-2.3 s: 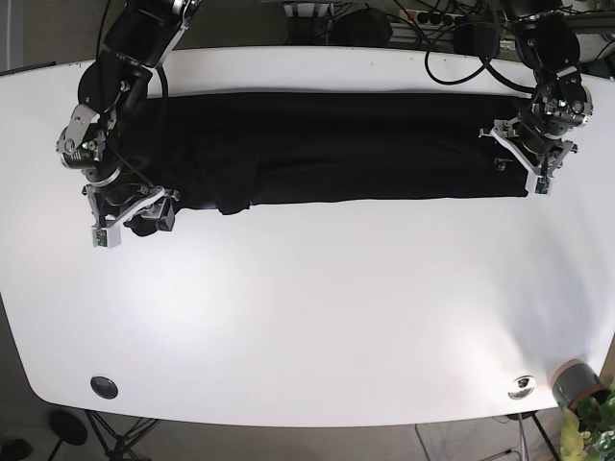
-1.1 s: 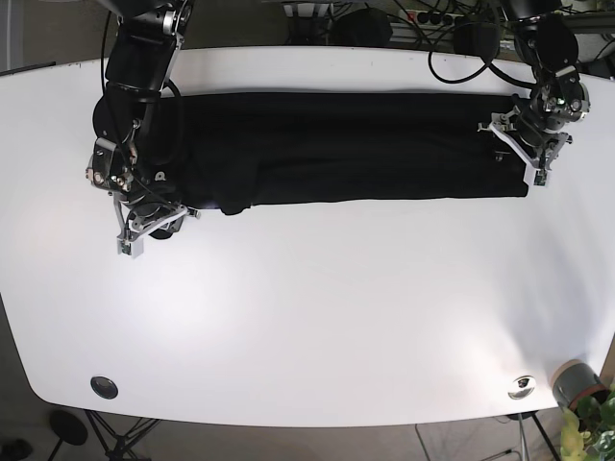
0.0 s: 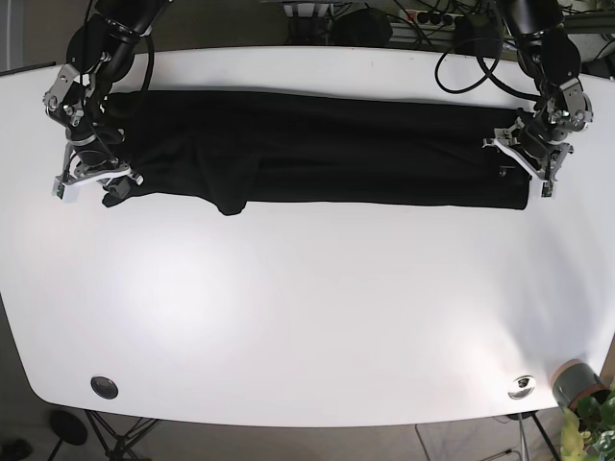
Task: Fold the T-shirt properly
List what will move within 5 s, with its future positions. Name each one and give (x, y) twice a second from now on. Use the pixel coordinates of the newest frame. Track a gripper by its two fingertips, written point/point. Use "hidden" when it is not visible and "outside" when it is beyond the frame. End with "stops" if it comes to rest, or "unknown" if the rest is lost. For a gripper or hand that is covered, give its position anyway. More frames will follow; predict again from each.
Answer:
robot's right gripper: (122, 195)/(117, 191) (120, 214)/(97, 199) (155, 228)/(138, 224) (143, 206)/(135, 202) (108, 197)/(101, 193) (134, 216)/(115, 211) (172, 194)/(146, 189) (196, 175)/(171, 170) (204, 175)/(201, 174) (170, 172)/(168, 172) (138, 171)/(136, 170)

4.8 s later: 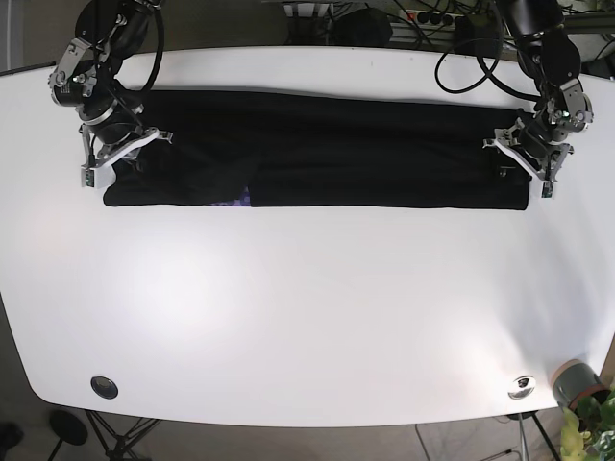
robot's left gripper: (519, 163)/(497, 162) (519, 162)/(497, 162) (519, 163)/(497, 162) (519, 163)/(497, 162) (519, 163)/(497, 162) (519, 163)/(497, 162) (524, 164)/(500, 162) (564, 171)/(534, 172) (550, 146)/(526, 152) (526, 156)/(502, 159) (507, 152)/(504, 152)
robot's right gripper: (150, 169)/(148, 168) (126, 158)/(124, 158) (137, 151)/(118, 146) (152, 172)/(129, 168) (211, 153)/(191, 151) (203, 170)/(182, 170) stops

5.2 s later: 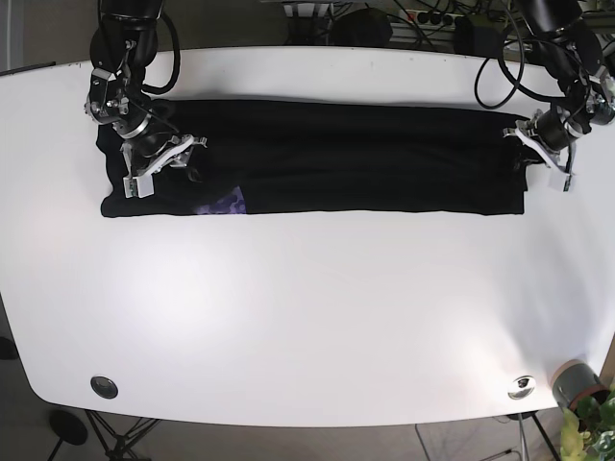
black T-shirt with sun print: (308, 158) (266, 167) (251, 166) stops
robot's left gripper: (507, 169)/(503, 169) (399, 195)/(395, 192) (323, 182)/(319, 179) (320, 186)/(305, 173) (286, 190)/(260, 164) (371, 224)/(339, 205) (422, 210)/(414, 206) (409, 188)/(404, 186) (412, 187)/(408, 185) stops
robot's right gripper: (202, 175)/(181, 174) (202, 175)/(181, 174) (202, 175)/(181, 174) (202, 175)/(181, 174) (202, 175)/(181, 174) (203, 182)/(181, 181) (105, 203)/(92, 193) (87, 170)/(79, 156) (131, 173)/(120, 162) (148, 176)/(136, 166) (118, 186)/(102, 168)

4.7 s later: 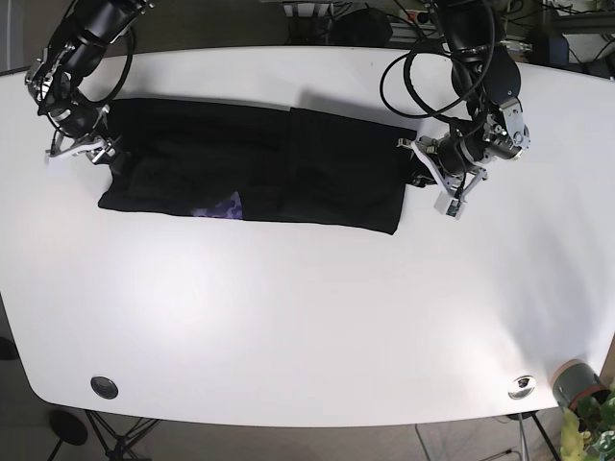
black T-shirt with sun print: (256, 165) (255, 165) (255, 165) (256, 165) (261, 164) (256, 167) (244, 178) (243, 184) (246, 186) (247, 188) (250, 189)
robot's left gripper: (413, 185)/(409, 183) (413, 186)/(408, 184) (413, 185)/(408, 183) (413, 185)/(409, 183) (419, 184)/(414, 182) (417, 184)/(412, 182) (383, 183)/(379, 181) (332, 173)/(328, 171) (321, 174)/(317, 171) stops
robot's right gripper: (128, 173)/(118, 161) (124, 180)/(112, 162) (137, 181)/(120, 165) (151, 180)/(132, 164) (152, 169)/(141, 160) (141, 173)/(138, 171) (145, 195)/(141, 194) (205, 200)/(200, 201) (258, 195)/(253, 196) (284, 191)/(277, 193) (310, 175)/(281, 190)

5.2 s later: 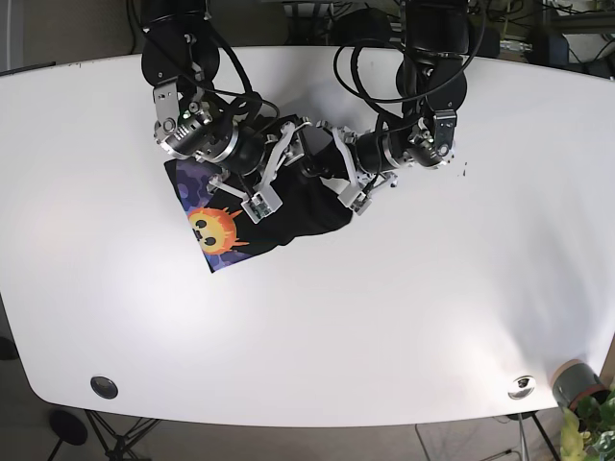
black T-shirt with sun print: (252, 189) (255, 186) (256, 185) (256, 185) (257, 185) (259, 185) (273, 193) (290, 205) (307, 216) (329, 227) (322, 227)
robot's left gripper: (322, 175)/(318, 172) (328, 193)/(324, 190) (359, 216)/(354, 211) (278, 186)/(274, 181) (273, 155)/(270, 150) (301, 148)/(299, 143) (322, 190)/(319, 185) (344, 232)/(341, 229) (352, 250)/(349, 246) (372, 276)/(369, 272) (371, 293)/(368, 289)
robot's right gripper: (313, 175)/(283, 192) (271, 203)/(241, 213) (241, 214)/(211, 223) (209, 266)/(201, 267) (211, 253)/(203, 253) (208, 246)/(201, 246) (202, 228)/(194, 230) (210, 199)/(203, 200) (266, 178)/(259, 181) (294, 170)/(287, 173) (249, 183)/(241, 185)

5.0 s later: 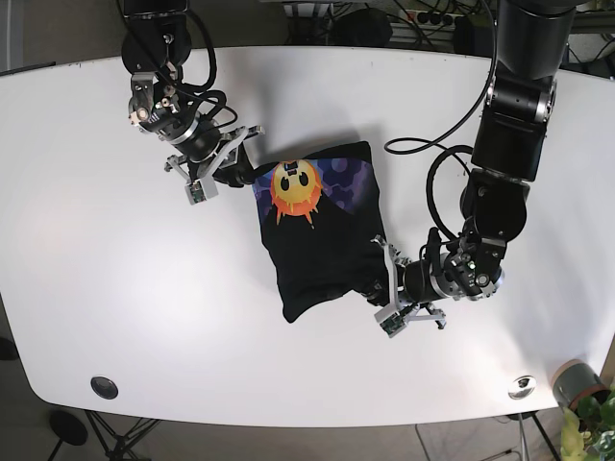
black T-shirt with sun print: (322, 227) (322, 227) (323, 227) (324, 228) (345, 236) (437, 233) (518, 212) (576, 188) (609, 163) stops
robot's left gripper: (371, 293)/(368, 289) (362, 303)/(331, 289) (335, 259)/(296, 249) (342, 232)/(302, 224) (380, 225)/(336, 214) (480, 222)/(439, 209) (559, 207)/(523, 191) (610, 176)/(579, 165) outside/(608, 153) outside/(594, 212) (520, 236)/(482, 222)
robot's right gripper: (249, 183)/(241, 185) (248, 189)/(239, 191) (247, 187)/(239, 190) (225, 193)/(217, 195) (229, 193)/(220, 195) (233, 203)/(225, 205) (240, 203)/(231, 205) (237, 210)/(228, 212) (234, 211)/(226, 213) (221, 211)/(213, 213) (200, 216)/(191, 219)

